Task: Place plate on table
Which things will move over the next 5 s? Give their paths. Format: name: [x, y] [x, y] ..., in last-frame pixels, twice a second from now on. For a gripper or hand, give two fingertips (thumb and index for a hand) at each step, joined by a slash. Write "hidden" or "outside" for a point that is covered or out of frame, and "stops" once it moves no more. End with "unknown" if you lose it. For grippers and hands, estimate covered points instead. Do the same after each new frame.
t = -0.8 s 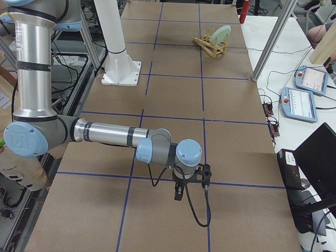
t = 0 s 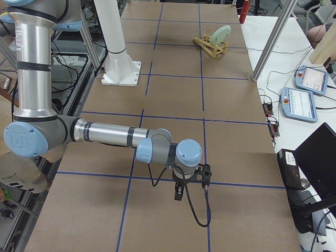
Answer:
pale green plate: [220, 35] [220, 35] [220, 35] [220, 35] [220, 35] [220, 35] [220, 35] [220, 34] [222, 28] [217, 27] [196, 41]
right gripper: outside outside outside outside [220, 12]/[227, 8] [222, 16]/[229, 12] [223, 22]/[228, 19] [224, 25]/[227, 24] [226, 19]/[228, 18] [222, 20]/[224, 18] [201, 39]/[202, 38]
human hand on the left: [6, 194]/[4, 201] [15, 173]/[13, 182] outside outside outside outside outside [7, 221]/[4, 227] outside outside outside
human hand on the right: outside outside outside outside [41, 158]/[36, 164] [41, 159]/[36, 166] outside outside outside [28, 166]/[25, 174] outside

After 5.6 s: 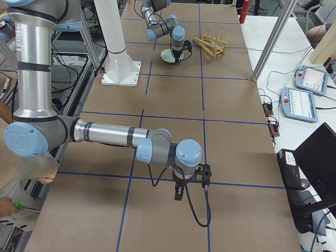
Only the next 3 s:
right gripper: [177, 62]/[177, 61] [189, 44]/[189, 43] [201, 26]/[201, 24] [209, 13]/[210, 11] outside outside outside
human hand on the left: [18, 208]/[13, 214] [21, 208]/[16, 213] [24, 208]/[18, 213] [26, 207]/[21, 212] [26, 205]/[22, 211] [23, 215]/[18, 222] [22, 223]/[16, 231]

